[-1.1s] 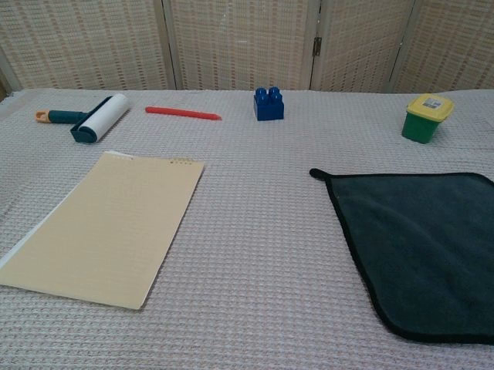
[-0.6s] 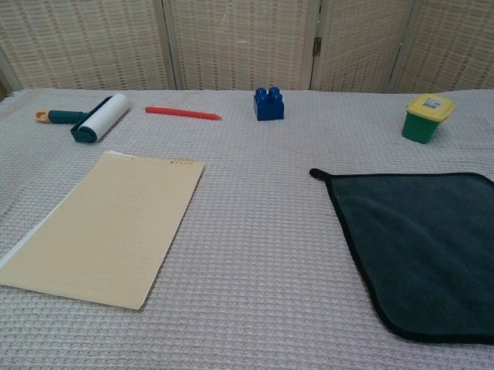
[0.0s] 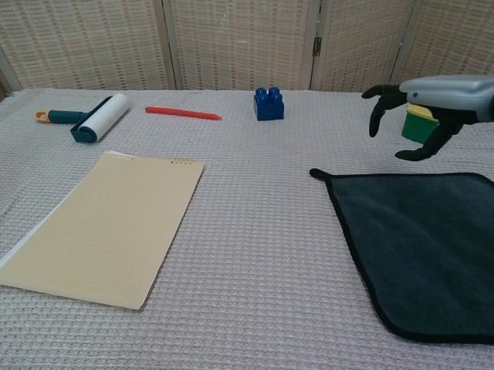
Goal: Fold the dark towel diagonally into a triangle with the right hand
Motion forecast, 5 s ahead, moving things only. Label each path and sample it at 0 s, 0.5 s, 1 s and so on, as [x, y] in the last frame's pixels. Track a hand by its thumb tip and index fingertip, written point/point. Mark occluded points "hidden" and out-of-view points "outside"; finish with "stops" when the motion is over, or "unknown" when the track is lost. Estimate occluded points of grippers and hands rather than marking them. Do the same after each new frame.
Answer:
dark towel with yellow underside: [443, 250] [443, 250] [443, 250] [443, 250] [443, 250] [444, 249] [451, 256] [460, 268] [471, 270] [479, 272] [483, 274]
right robot hand: [396, 155]/[372, 136] [343, 175]/[328, 161] [332, 182]/[318, 170] [329, 184]/[321, 175] [331, 183]/[327, 176] [333, 177]/[330, 170] [401, 198]/[396, 191] [492, 243]/[489, 236] outside outside outside

